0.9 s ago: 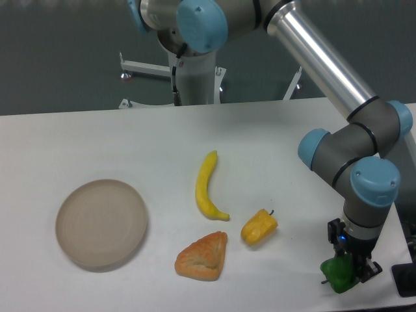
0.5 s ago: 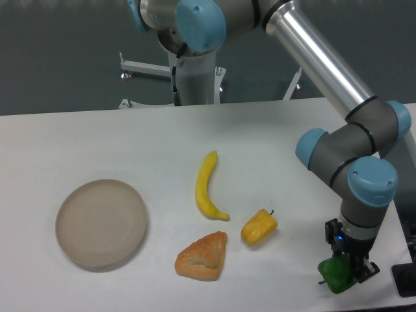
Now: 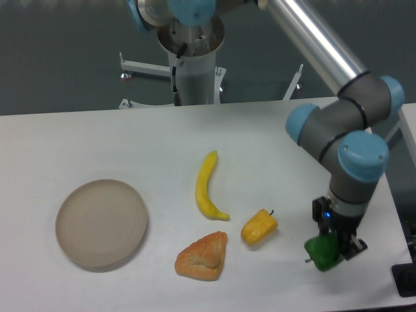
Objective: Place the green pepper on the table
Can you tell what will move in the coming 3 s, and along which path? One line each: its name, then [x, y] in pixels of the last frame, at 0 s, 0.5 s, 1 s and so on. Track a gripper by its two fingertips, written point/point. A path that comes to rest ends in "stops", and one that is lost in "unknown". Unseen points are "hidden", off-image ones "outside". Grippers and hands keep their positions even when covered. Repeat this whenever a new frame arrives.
green bell pepper: [323, 252] [302, 202] [300, 173] [297, 160] [294, 160] stops
gripper: [335, 255]/[326, 244] [313, 203]/[305, 193] [306, 168]/[299, 158] [308, 159]/[301, 151] [304, 162]/[297, 153] [301, 163]/[294, 154] [314, 168]/[294, 144]

